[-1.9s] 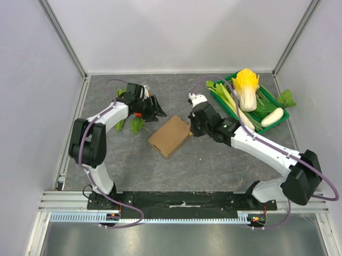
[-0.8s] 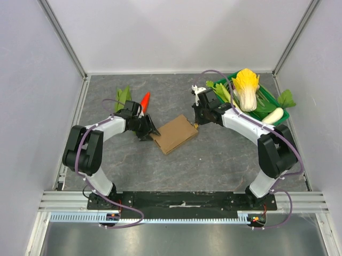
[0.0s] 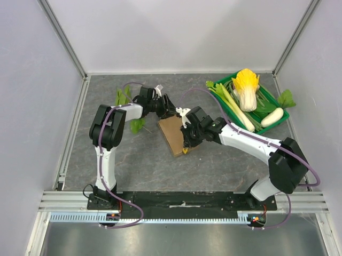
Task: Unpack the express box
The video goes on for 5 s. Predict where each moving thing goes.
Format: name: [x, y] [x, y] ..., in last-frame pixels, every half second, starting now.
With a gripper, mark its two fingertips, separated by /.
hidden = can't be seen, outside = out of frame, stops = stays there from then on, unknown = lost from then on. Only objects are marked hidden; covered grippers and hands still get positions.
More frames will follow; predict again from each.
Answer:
brown cardboard box: [177, 134] [170, 135] [162, 140] [161, 141] [170, 136] [172, 134] stops
yellow utility knife: [185, 148] [182, 143] [176, 139] [175, 137] [176, 136] [170, 135] [163, 131] [158, 127] [158, 127] [157, 127] hidden
robot's left gripper: [175, 116]/[180, 113] [170, 107]/[177, 104] [150, 119]/[159, 115] [142, 144]/[152, 139] [158, 143]/[164, 136] [151, 133]/[159, 127] [150, 130]/[156, 126] stops
robot's right gripper: [186, 145]/[186, 145] [179, 140]/[179, 140] [174, 136]/[174, 136] [175, 133]/[176, 133] [177, 132]/[177, 132] [173, 130]/[173, 130] [163, 131]/[164, 131] [159, 127]/[159, 127] [159, 127]/[159, 127] [159, 129]/[160, 129] [165, 138]/[165, 138]

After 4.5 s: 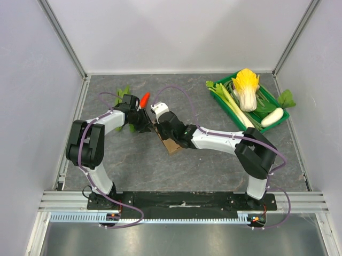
yellow utility knife: [157, 127] hidden hidden hidden hidden hidden [170, 144] [188, 141] [192, 134] [195, 127] [194, 123]
robot's left gripper: [151, 130]/[155, 128] [152, 130]/[155, 128] [152, 129]/[154, 127] [153, 130]/[155, 128] [152, 129]/[155, 127] [154, 123]/[160, 119] [162, 110]/[168, 107] [174, 108]/[180, 105] [172, 116]/[176, 115] [167, 131]/[170, 130] [167, 132]/[168, 131]
robot's right gripper: [160, 130]/[160, 130] [166, 139]/[166, 139] [169, 145]/[169, 145] [175, 148]/[175, 147] [172, 136]/[172, 136] [163, 136]/[164, 136] [170, 141]/[170, 141] [188, 138]/[188, 138] [197, 130]/[197, 130] [197, 123]/[197, 122] [195, 122]/[196, 122]

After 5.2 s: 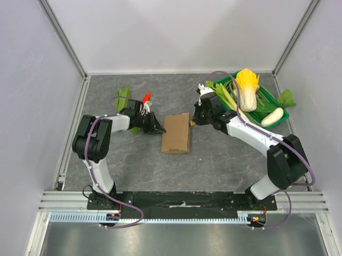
brown cardboard box: [176, 133] [174, 132] [170, 129] [166, 128] [166, 128] [166, 127] [166, 128] [166, 129] [165, 131] [161, 133] [160, 133]
yellow utility knife: [193, 122] [191, 119] [184, 114] [177, 111] [173, 108] [173, 111] [174, 118] [173, 119] [170, 119] [166, 121] [165, 122]
robot's left gripper: [165, 133]/[166, 132] [162, 132]/[163, 131] [161, 131]/[162, 131] [161, 131]/[161, 131] [161, 131]/[161, 131] [160, 132]/[160, 132] [161, 140]/[162, 139] [166, 146]/[169, 145] [162, 140]/[165, 138] [151, 133]/[155, 132] [137, 117]/[142, 116]
robot's right gripper: [193, 119]/[194, 119] [191, 116]/[191, 116] [186, 111]/[187, 111] [180, 110]/[180, 110] [175, 107]/[175, 107] [179, 98]/[180, 98] [176, 118]/[177, 118] [172, 119]/[172, 119] [168, 118]/[169, 118] [166, 121]/[166, 121] [166, 120]/[166, 120]

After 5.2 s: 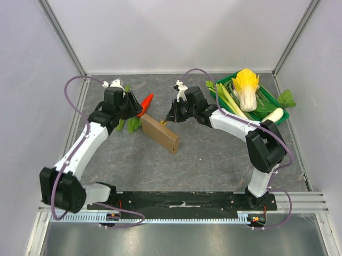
brown cardboard box: [160, 133] [161, 135] [164, 137] [165, 138] [166, 137] [168, 137] [170, 137] stops
yellow utility knife: [165, 122] [166, 121] [166, 118] [166, 140] hidden hidden [185, 139] [193, 123] [198, 123] [199, 123] [200, 124]
robot's left gripper: [133, 111]/[142, 107] [144, 120]/[152, 115] [147, 123]/[154, 119] [147, 123]/[154, 120] [147, 126]/[154, 122] [148, 131]/[154, 127] [148, 127]/[155, 123] [162, 117]/[171, 117] [174, 124]/[182, 129] [177, 128]/[183, 135] [177, 130]/[180, 135]
robot's right gripper: [166, 119]/[166, 119] [167, 119]/[168, 118] [171, 115]/[172, 115] [164, 138]/[165, 137] [178, 146]/[179, 146] [184, 140]/[184, 139] [185, 138]/[185, 138] [195, 122]/[196, 121] [200, 120]/[201, 120] [201, 120]/[201, 120] [203, 122]/[204, 122]

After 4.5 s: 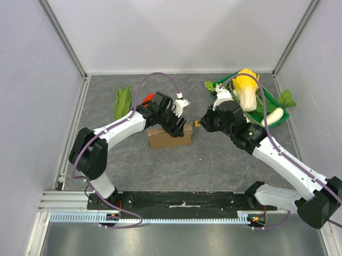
brown cardboard box: [170, 137] [171, 135] [171, 134] [171, 133] [171, 133] [171, 133] [171, 133] [171, 133] [167, 131] [165, 130] [163, 129]
robot's left gripper: [177, 128]/[183, 135] [177, 130]/[180, 135] [177, 127]/[179, 132] [177, 127]/[180, 133] [177, 127]/[180, 133] [177, 127]/[179, 132] [177, 127]/[179, 132] [177, 127]/[179, 132] [173, 123]/[178, 130] [172, 119]/[182, 130] [167, 117]/[175, 120]
robot's right gripper: [201, 120]/[201, 120] [203, 122]/[204, 122] [202, 117]/[202, 117] [199, 115]/[199, 115] [198, 117]/[198, 117] [198, 119]/[198, 119] [197, 119]/[198, 119] [198, 121]/[199, 121] [203, 118]/[204, 117] [201, 121]/[202, 121] [198, 126]/[198, 126]

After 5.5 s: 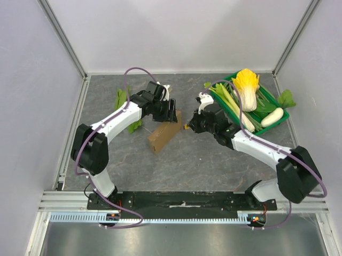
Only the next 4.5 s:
brown cardboard box: [165, 132] [165, 132] [165, 132] [170, 131] [179, 128] [180, 126] [181, 124] [182, 124] stops
yellow utility knife: [188, 126] [183, 121] [182, 119] [173, 114] [170, 114] [176, 110] [180, 104] [175, 121] [179, 127] [182, 126]
robot's left gripper: [167, 121]/[177, 122] [163, 117]/[178, 117] [147, 123]/[156, 120] [156, 134]/[163, 131] [159, 130]/[165, 127] [161, 126]/[167, 124] [162, 123]/[168, 121] [164, 120]/[170, 117] [164, 118]/[170, 115] [165, 116]/[171, 113]
robot's right gripper: [190, 124]/[190, 124] [185, 118]/[185, 118] [184, 117]/[184, 117] [174, 112]/[174, 112] [171, 112]/[171, 112] [180, 107]/[181, 107] [184, 102]/[184, 102] [174, 122]/[174, 121] [180, 125]/[181, 124] [183, 122]/[184, 122]

